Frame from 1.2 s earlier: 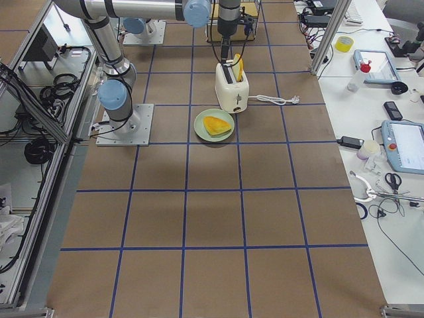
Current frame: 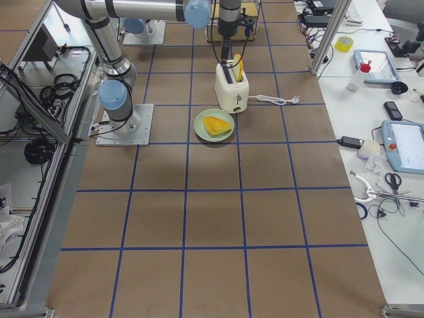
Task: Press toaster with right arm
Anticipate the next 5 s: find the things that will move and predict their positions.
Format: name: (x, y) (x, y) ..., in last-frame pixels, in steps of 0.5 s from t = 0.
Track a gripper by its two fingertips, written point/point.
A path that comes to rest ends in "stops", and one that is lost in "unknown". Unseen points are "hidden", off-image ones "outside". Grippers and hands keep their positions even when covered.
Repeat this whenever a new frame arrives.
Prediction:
robot gripper: (225, 62)/(225, 60) (225, 62)/(225, 60) (226, 64)/(226, 62) (229, 69)/(229, 67) (234, 76)/(234, 74) (239, 83)/(239, 81) (239, 90)/(239, 88) (238, 96)/(238, 94) (238, 102)/(238, 100) stops

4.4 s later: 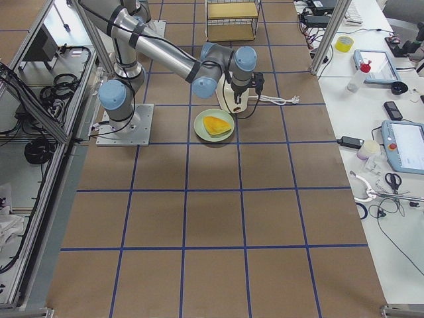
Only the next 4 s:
robot gripper: (238, 103)/(238, 101) (238, 104)/(238, 102) (238, 106)/(238, 104) (239, 107)/(239, 105) (239, 104)/(239, 102) (238, 96)/(238, 94) (235, 84)/(235, 82) (232, 73)/(232, 71) (229, 64)/(229, 62)

